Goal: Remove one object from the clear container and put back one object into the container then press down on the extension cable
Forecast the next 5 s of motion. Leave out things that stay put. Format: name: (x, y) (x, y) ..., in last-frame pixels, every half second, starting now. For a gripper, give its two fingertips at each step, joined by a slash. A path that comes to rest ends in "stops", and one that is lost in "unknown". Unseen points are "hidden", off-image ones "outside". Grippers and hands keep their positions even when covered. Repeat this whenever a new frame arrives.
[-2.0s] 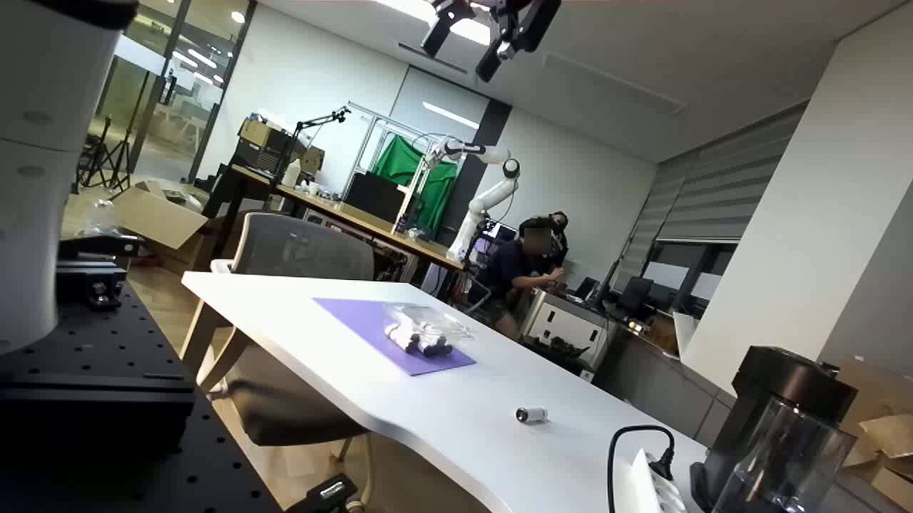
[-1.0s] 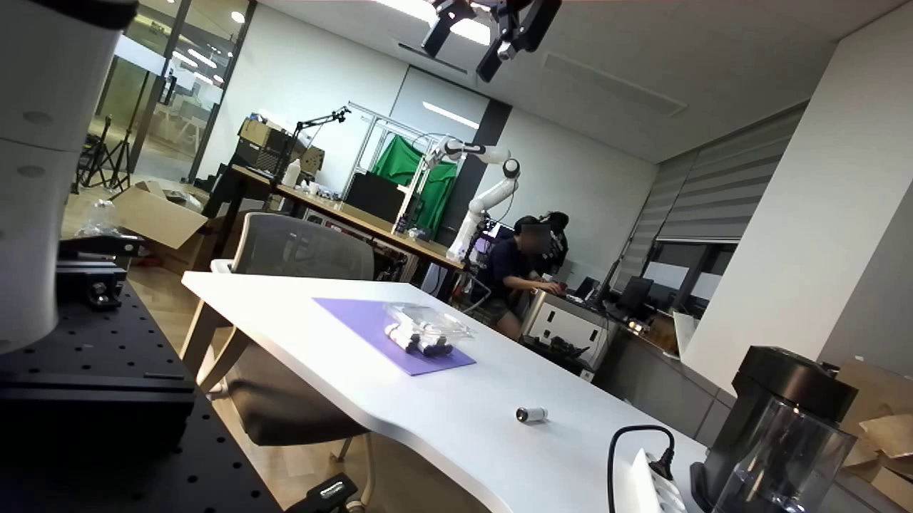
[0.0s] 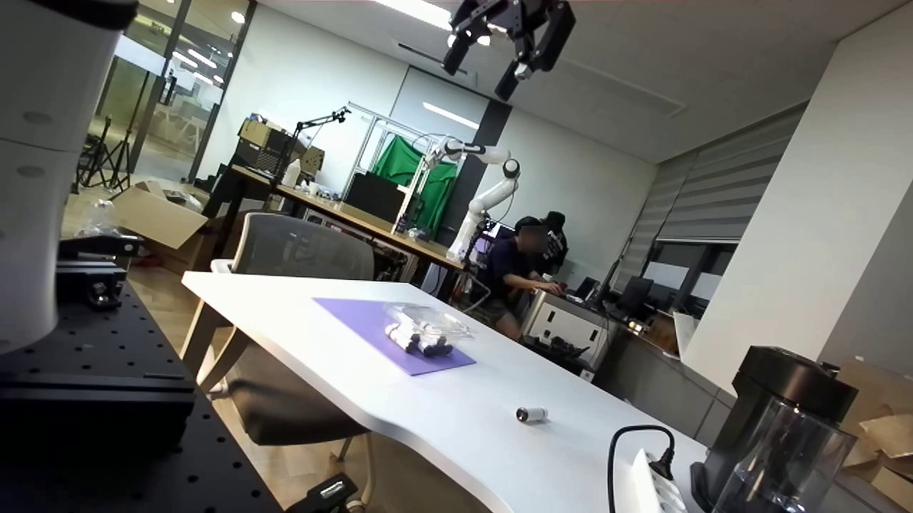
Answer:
gripper: (503, 98)/(452, 74) (555, 197)/(512, 163) (572, 280)/(539, 246) (574, 338)/(549, 306) (541, 355)/(524, 321) (515, 352)/(499, 318) (515, 353)/(499, 318) (499, 345)/(480, 310) (485, 345)/(464, 311) (484, 346)/(460, 316) (481, 337)/(457, 310)

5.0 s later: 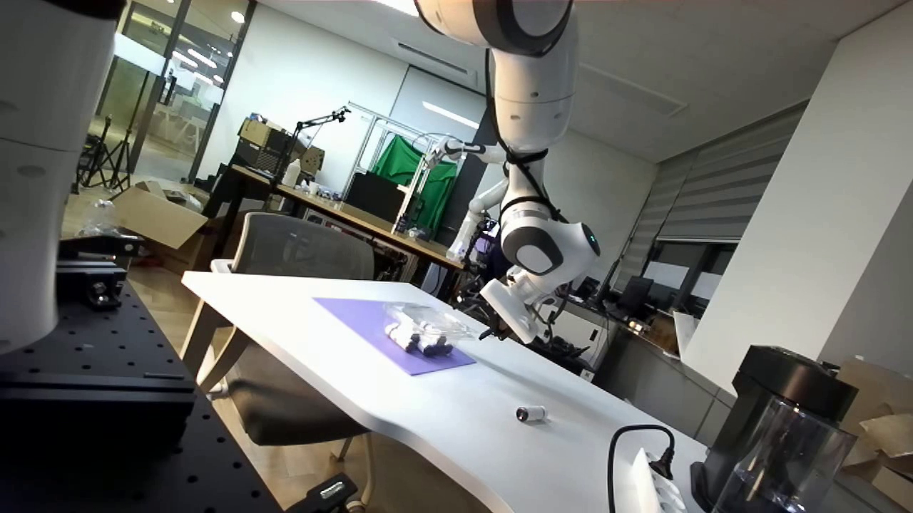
clear plastic container with hinged lid: (427, 328) (428, 326) (428, 322) (423, 309) (413, 304) (409, 321) stops
gripper: (481, 337)/(457, 310) (477, 326)/(457, 297) (472, 302)/(462, 267) (446, 269)/(446, 232) (412, 272)/(412, 236) (440, 290)/(431, 254) (454, 317)/(434, 283) (454, 320)/(433, 287) (445, 333)/(420, 307) (448, 337)/(422, 326) (440, 334)/(424, 331)

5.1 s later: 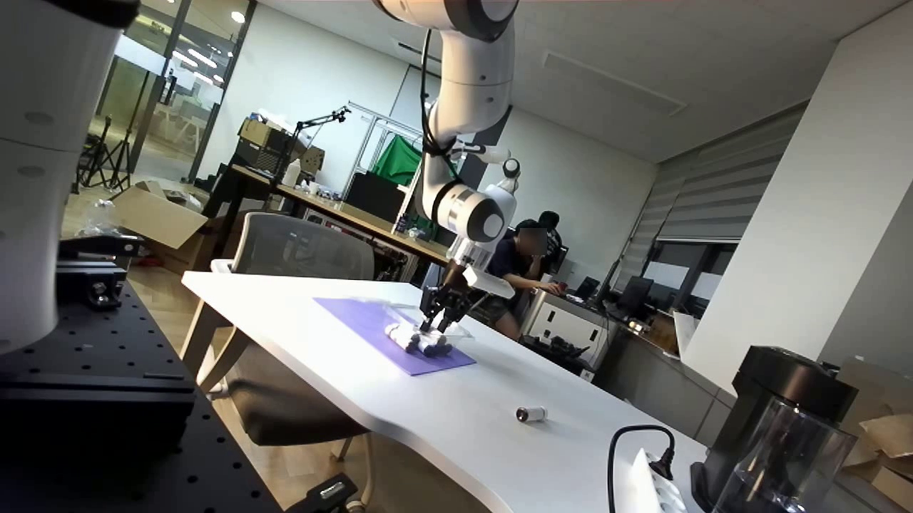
small white cylinder with black end: (431, 335) (454, 318) (488, 336) (522, 356) (522, 365) (533, 372) (531, 372) (534, 376) (535, 386) (532, 393) (529, 393)
gripper: (440, 334)/(425, 331) (454, 314)/(445, 311) (530, 306)/(521, 301) (540, 356)/(531, 348) (527, 371)/(520, 362) (544, 377)/(538, 366) (542, 378)/(536, 368) (544, 382)/(539, 371) (546, 394)/(541, 383) (546, 401)/(540, 390) (551, 402)/(537, 376)

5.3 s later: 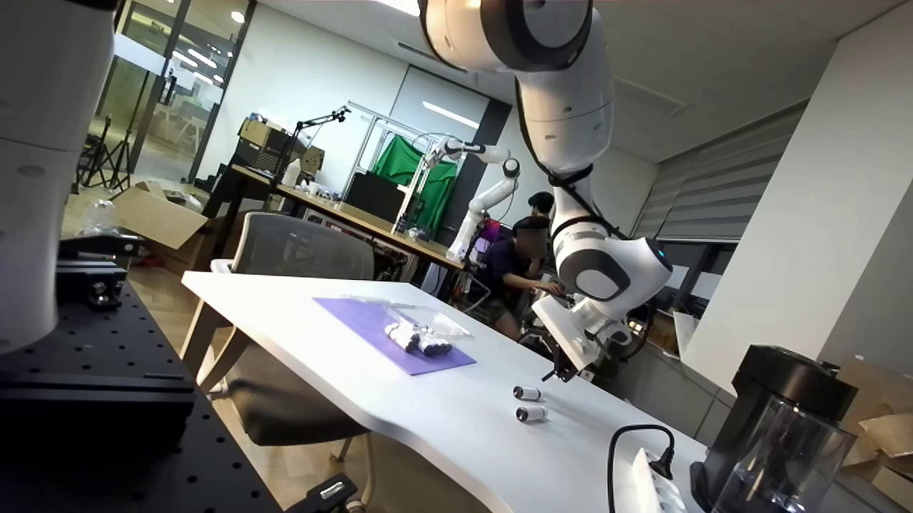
gripper: (545, 379)/(521, 345) (488, 353)/(460, 324) (460, 334)/(426, 315) (500, 313)/(461, 305) (555, 330)/(514, 317) (569, 382)/(530, 357) (560, 413)/(530, 379) (564, 418)/(534, 385) (564, 426)/(533, 392) (564, 435)/(533, 402) (555, 430)/(541, 415)

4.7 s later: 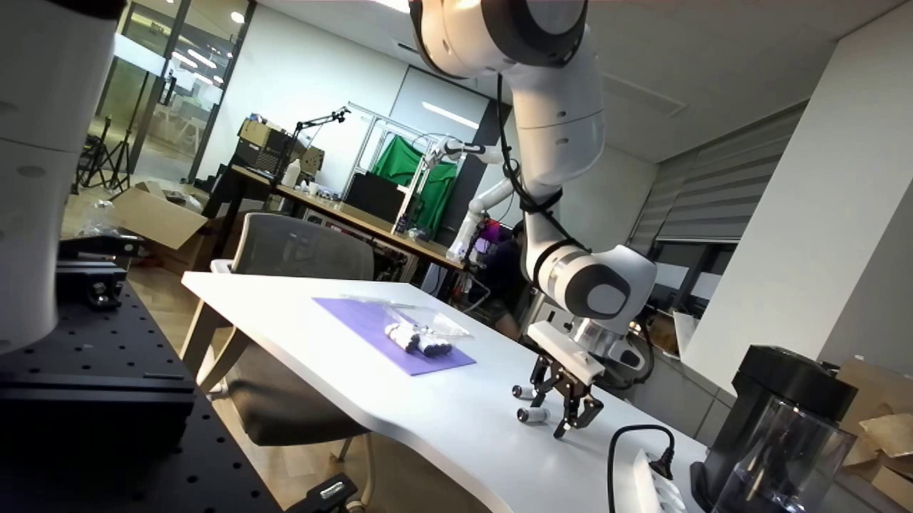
small white cylinder with black end: (532, 415) (537, 419) (526, 368) (481, 326) (434, 318) (434, 318) (435, 319) (434, 320) (429, 324) (425, 329) (422, 331)
gripper: (559, 435)/(536, 410) (552, 426)/(543, 416) (534, 374)/(525, 366) (485, 326)/(476, 319) (435, 314)/(425, 309) (433, 316)/(423, 312) (432, 315)/(422, 312) (433, 312)/(424, 311) (426, 314)/(414, 315) (479, 309)/(451, 309) (581, 363)/(547, 355)

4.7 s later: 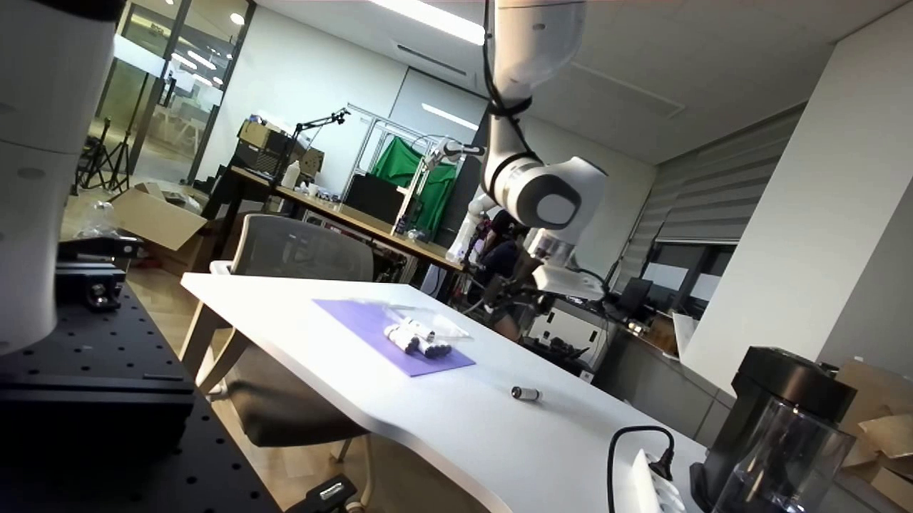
white power strip with black plug: (655, 489) (656, 489) (657, 489) (664, 491) (674, 496) stops
gripper: (524, 326)/(490, 322) (619, 402)/(590, 394) (626, 431)/(618, 428) (631, 430)/(630, 430) (677, 446)/(677, 446) (674, 405)/(673, 405) (728, 445)/(727, 444) (765, 499)/(764, 498) outside outside outside

